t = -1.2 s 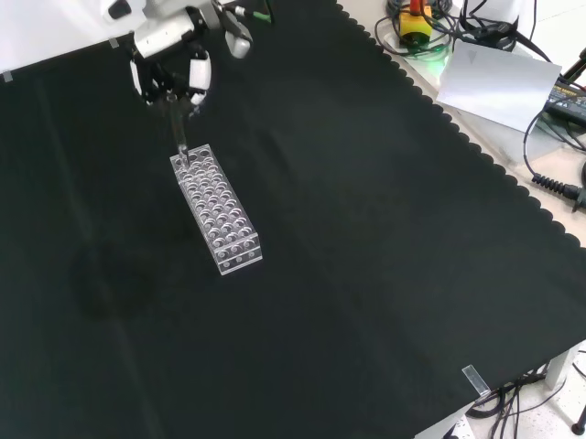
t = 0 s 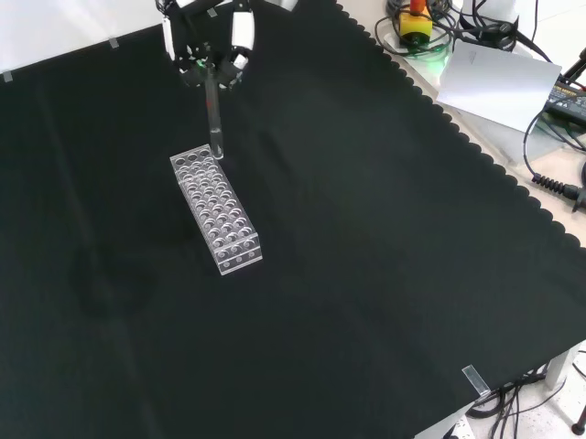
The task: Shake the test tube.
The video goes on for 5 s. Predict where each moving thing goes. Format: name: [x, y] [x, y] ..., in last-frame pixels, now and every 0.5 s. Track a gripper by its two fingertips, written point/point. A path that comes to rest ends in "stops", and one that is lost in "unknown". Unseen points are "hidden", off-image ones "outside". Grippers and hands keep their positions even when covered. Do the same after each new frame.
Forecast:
clear glass test tube: [213, 112] [199, 69] [185, 27] [189, 34] [197, 54] [206, 71] [218, 82] [196, 41] [190, 38] [201, 65] [223, 94]
robot gripper: [201, 80]/[220, 80] outside outside outside outside [195, 39]/[213, 41] [207, 52]/[225, 53] [185, 15]/[203, 17] [179, 12]/[197, 15] [190, 36]/[207, 38] [212, 63]/[230, 63]

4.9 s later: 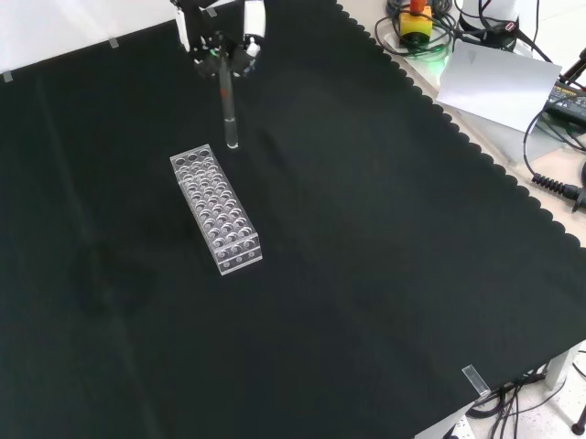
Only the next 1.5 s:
clear glass test tube: [227, 101] [209, 69] [191, 38] [180, 19]
robot gripper: [215, 69]/[233, 69] [198, 42]/[216, 42] [180, 16]/[198, 16] [169, 0]/[188, 0]

